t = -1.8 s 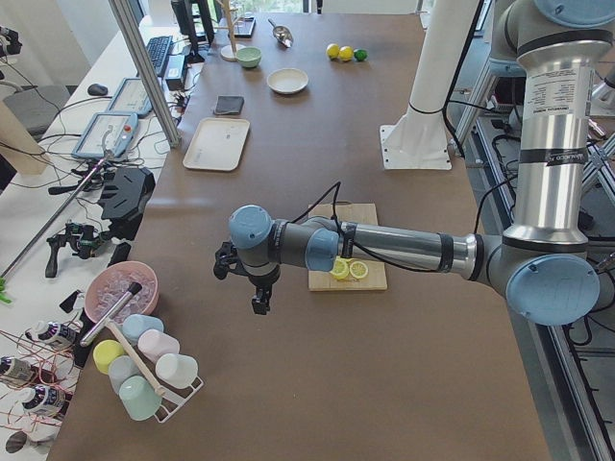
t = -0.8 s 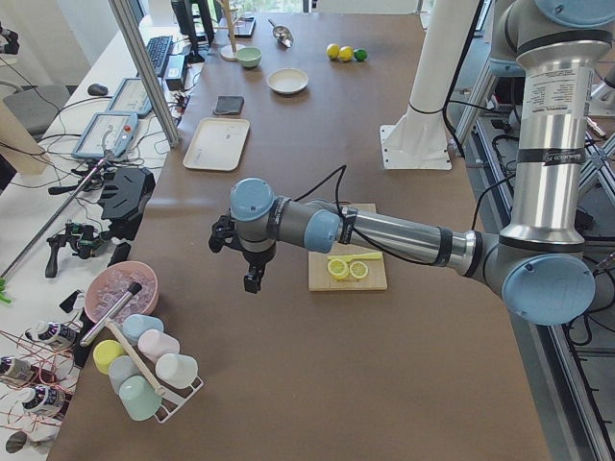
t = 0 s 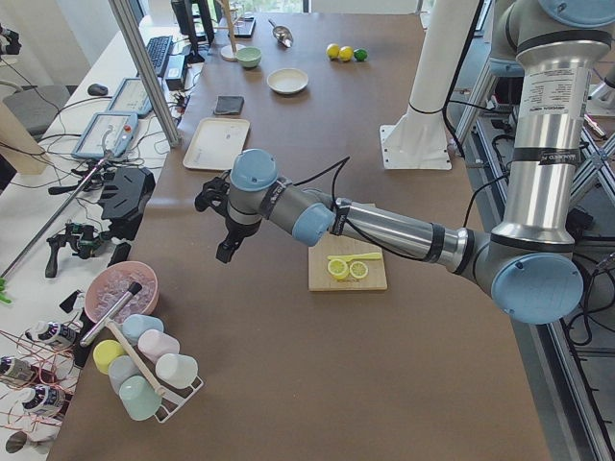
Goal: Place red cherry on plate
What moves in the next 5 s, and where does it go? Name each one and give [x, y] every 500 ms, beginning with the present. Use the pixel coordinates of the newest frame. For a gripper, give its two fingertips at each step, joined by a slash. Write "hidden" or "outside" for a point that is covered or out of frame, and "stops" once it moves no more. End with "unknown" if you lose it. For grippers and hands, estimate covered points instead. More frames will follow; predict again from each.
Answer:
cream round plate: [287, 81] [287, 81] [287, 81] [287, 81] [287, 81] [287, 81] [287, 81] [287, 83] [285, 90] [284, 101] [286, 114]
robot's left gripper: [227, 259]/[247, 234] [230, 258]/[246, 231] [235, 256]/[250, 229] [236, 257]/[250, 231] [236, 258]/[250, 231] [236, 258]/[250, 231] [236, 258]/[250, 231] [236, 258]/[250, 232] [237, 258]/[250, 232] [236, 256]/[250, 229] [243, 240]/[254, 213]
robot's right gripper: outside [303, 13]/[303, 6] [296, 45]/[298, 38] [291, 73]/[293, 66] [295, 75]/[297, 70] [295, 74]/[296, 70] [294, 74]/[294, 73] [292, 75]/[293, 75] [290, 76]/[290, 76] [291, 103]/[292, 103] [299, 120]/[299, 120]

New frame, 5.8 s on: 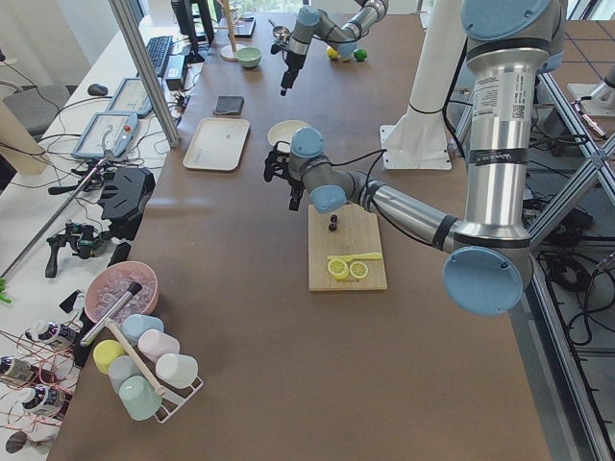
dark red cherry pair: [332, 223] [332, 223] [332, 224] [330, 227] [326, 222] [320, 206] [299, 164] [291, 149] stops
robot's left gripper: [293, 208]/[298, 184] [317, 221]/[322, 202] [328, 230]/[332, 216] [331, 230]/[333, 223] [330, 224]/[330, 223] [319, 197]/[319, 196] [299, 155]/[300, 154] [289, 140]/[289, 139] [290, 141]/[291, 128] [277, 154]/[279, 135] [238, 183]/[248, 164]
robot's right gripper: [284, 100]/[291, 93] [270, 65]/[275, 57] [270, 58]/[274, 50] [270, 58]/[275, 50] [270, 58]/[275, 50] [271, 57]/[275, 48] [276, 41]/[278, 33] [289, 28]/[290, 20] [303, 25]/[303, 17] [306, 18]/[306, 9] [311, 15]/[311, 6]

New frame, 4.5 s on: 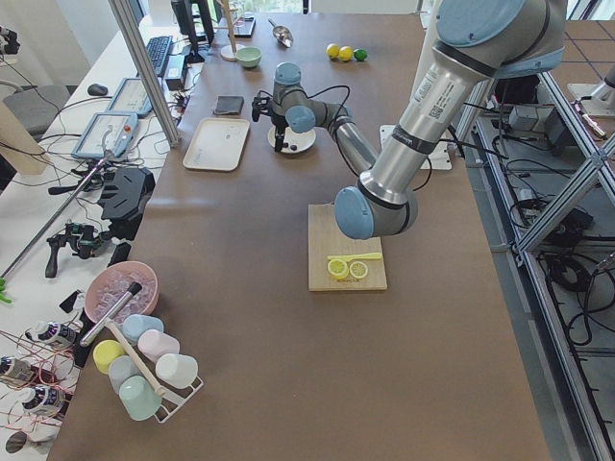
robot's left gripper: [275, 155]/[277, 137] [236, 188]/[247, 168] [232, 271]/[249, 245] [255, 315]/[270, 284] [255, 331]/[269, 299] [258, 340]/[271, 308] stops

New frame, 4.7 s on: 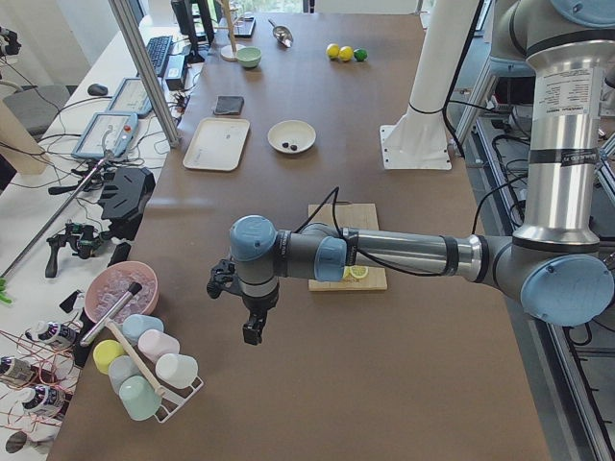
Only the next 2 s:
long metal reacher stick: [56, 214] [56, 214] [55, 212] [50, 196] [44, 181]

